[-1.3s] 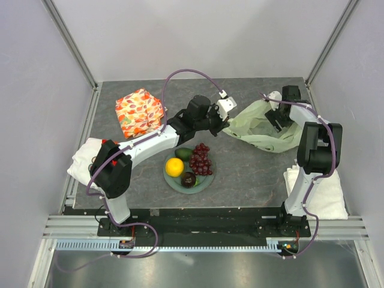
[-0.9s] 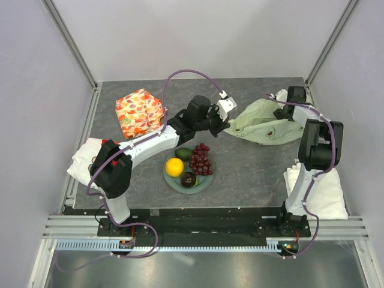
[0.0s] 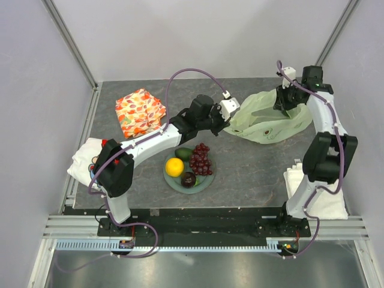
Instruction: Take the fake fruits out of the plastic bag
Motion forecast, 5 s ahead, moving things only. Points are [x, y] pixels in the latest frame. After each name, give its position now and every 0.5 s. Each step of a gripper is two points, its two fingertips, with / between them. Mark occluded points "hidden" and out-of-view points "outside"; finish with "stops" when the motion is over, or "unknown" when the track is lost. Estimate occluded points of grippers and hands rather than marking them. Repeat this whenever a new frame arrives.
light green plastic bag: [270, 118] [268, 119] [276, 139] [278, 136] [277, 126] [276, 118] [278, 116] [280, 120] stops
green fake avocado: hidden hidden [285, 123] [284, 124] hidden [291, 113] [289, 108] [285, 112] [243, 122] [202, 141] [188, 160]
robot's left gripper: [230, 124]/[230, 124] [232, 93]/[241, 106] [241, 105]/[252, 118] [234, 110]/[245, 123] [231, 113]/[242, 126] [230, 114]/[241, 127] [228, 115]/[239, 128] [227, 114]/[238, 126] [182, 88]/[197, 94] [137, 97]/[156, 104] [119, 106]/[140, 111]
robot's right gripper: [274, 108]/[276, 107] [274, 144]/[280, 143] [287, 141]/[299, 137] [283, 128]/[291, 127] [281, 125]/[298, 122] [282, 116]/[300, 114] [280, 112]/[294, 110] [279, 109]/[294, 106] [238, 120]/[248, 108] [190, 158]/[195, 145] [182, 166]/[188, 152]

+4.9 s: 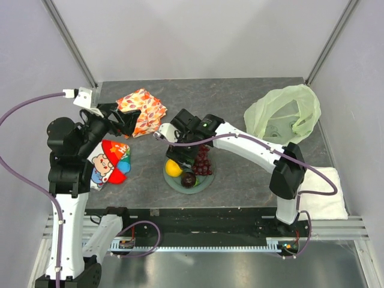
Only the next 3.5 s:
robot's left gripper: [118, 103]/[139, 109] [120, 111]/[140, 116] [122, 113]/[141, 117] [124, 112]/[143, 117] [125, 110]/[144, 115] [127, 109]/[145, 113] [128, 113]/[146, 118] [125, 116]/[144, 120]
robot's right gripper: [182, 167]/[187, 152] [184, 165]/[190, 151] [184, 170]/[189, 155] [185, 169]/[191, 153] [185, 172]/[192, 153] [187, 171]/[194, 152] [199, 103]/[215, 88] [240, 92]/[262, 84]

